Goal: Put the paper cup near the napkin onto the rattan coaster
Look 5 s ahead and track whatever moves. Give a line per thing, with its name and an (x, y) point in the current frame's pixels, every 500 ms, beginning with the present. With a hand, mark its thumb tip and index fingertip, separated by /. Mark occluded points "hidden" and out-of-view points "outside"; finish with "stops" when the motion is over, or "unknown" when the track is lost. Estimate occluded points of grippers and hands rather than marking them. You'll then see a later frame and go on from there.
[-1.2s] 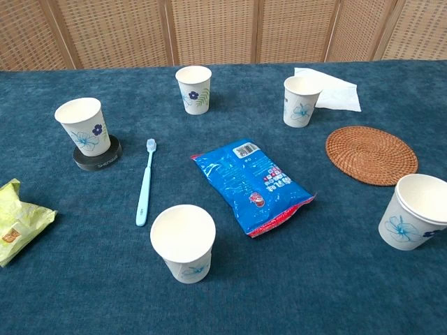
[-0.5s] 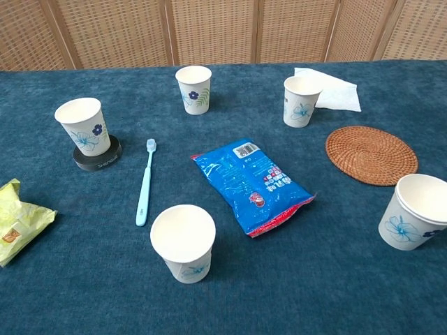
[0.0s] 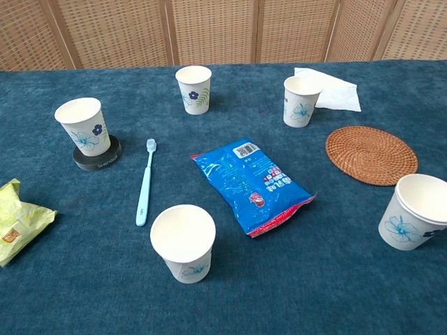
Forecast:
white paper cup with blue flower print: (300, 101) (300, 101) (300, 101) (300, 101) (300, 101) (301, 102) (309, 102) (344, 97) (393, 115) (388, 130) (386, 130)
five-fingered robot hand: outside (337, 66)/(312, 7) (318, 84)/(294, 36) (306, 101)/(283, 65) (305, 107)/(286, 77) (303, 105)/(289, 81) (310, 105)/(299, 82) (347, 97)/(336, 73) (397, 117)/(383, 91) (392, 132)/(376, 106) (392, 135)/(370, 104)

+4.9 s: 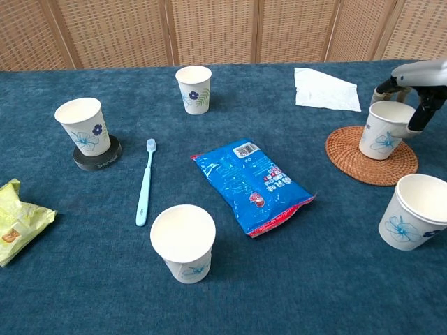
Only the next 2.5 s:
five-fingered robot hand: (390, 133)/(373, 107) (395, 140)/(364, 102) (388, 127)/(360, 89) (377, 105)/(355, 66) outside outside

